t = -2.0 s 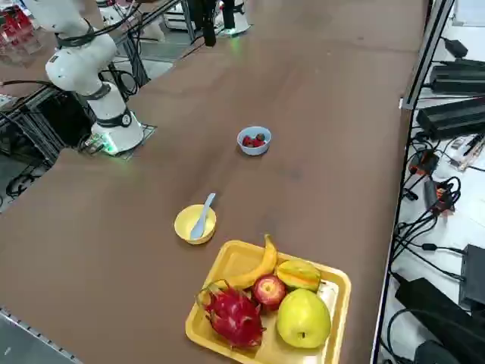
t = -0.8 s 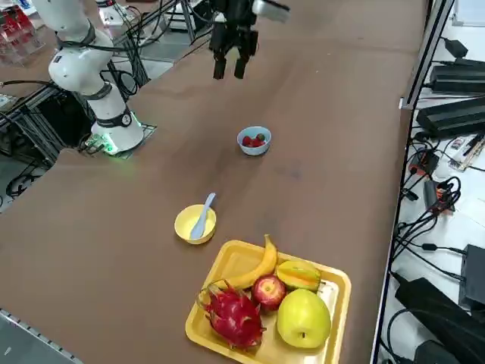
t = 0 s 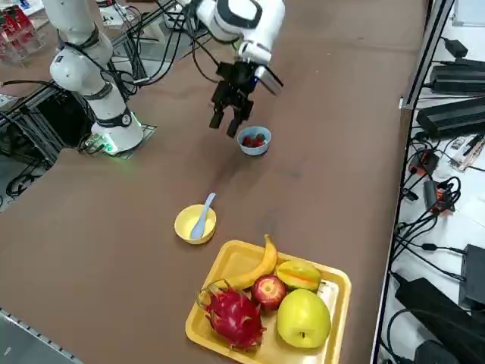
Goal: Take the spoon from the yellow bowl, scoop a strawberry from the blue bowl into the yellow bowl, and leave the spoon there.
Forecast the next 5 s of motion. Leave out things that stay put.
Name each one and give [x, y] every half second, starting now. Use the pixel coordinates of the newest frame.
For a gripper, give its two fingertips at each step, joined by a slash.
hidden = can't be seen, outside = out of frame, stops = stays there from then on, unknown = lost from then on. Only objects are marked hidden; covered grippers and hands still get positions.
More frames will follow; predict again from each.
gripper: [214, 127]/[231, 136] [215, 155]/[229, 166] [212, 169]/[224, 180] [210, 181]/[220, 191] [208, 187]/[216, 198] [204, 192]/[212, 202] [204, 193]/[212, 203] [202, 196]/[209, 205] stops

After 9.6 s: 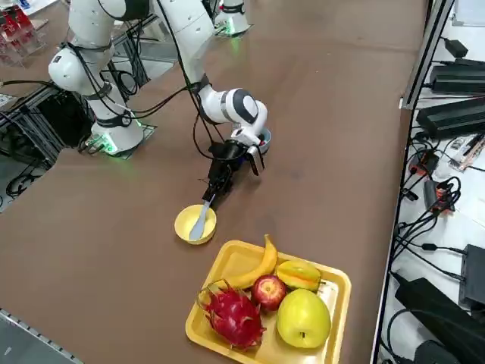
light blue spoon: [200, 222] [203, 221] [206, 220] [210, 208] [217, 185] [230, 158] [245, 130] [257, 110] [259, 114] [258, 119] [256, 124]
gripper: [206, 202]/[208, 204] [207, 202]/[208, 204] [211, 200]/[212, 202] [217, 189]/[218, 191] [223, 165]/[224, 166] [236, 130]/[238, 131] [249, 98]/[251, 97] [257, 95]/[259, 94] [257, 100]/[260, 99] [256, 104]/[259, 103] [255, 109]/[257, 108]

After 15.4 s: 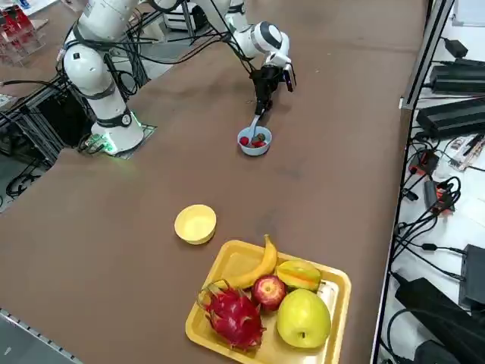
light blue spoon: [251, 133] [251, 132] [251, 131] [251, 128] [252, 125] [252, 123] [252, 121] [251, 120] [243, 127] [236, 134] [232, 137]
red strawberry: [244, 141] [244, 140] [244, 139] [245, 136] [246, 133] [247, 130] [246, 128] [245, 127] [235, 136] [225, 145] [220, 149]
gripper: [258, 116]/[259, 118] [258, 116]/[259, 117] [258, 114]/[259, 116] [258, 112]/[259, 114] [260, 108]/[260, 110] [262, 103]/[262, 105] [262, 100]/[262, 103] [262, 101]/[262, 104] [256, 104]/[257, 107] [248, 113]/[249, 116] [238, 130]/[239, 133]

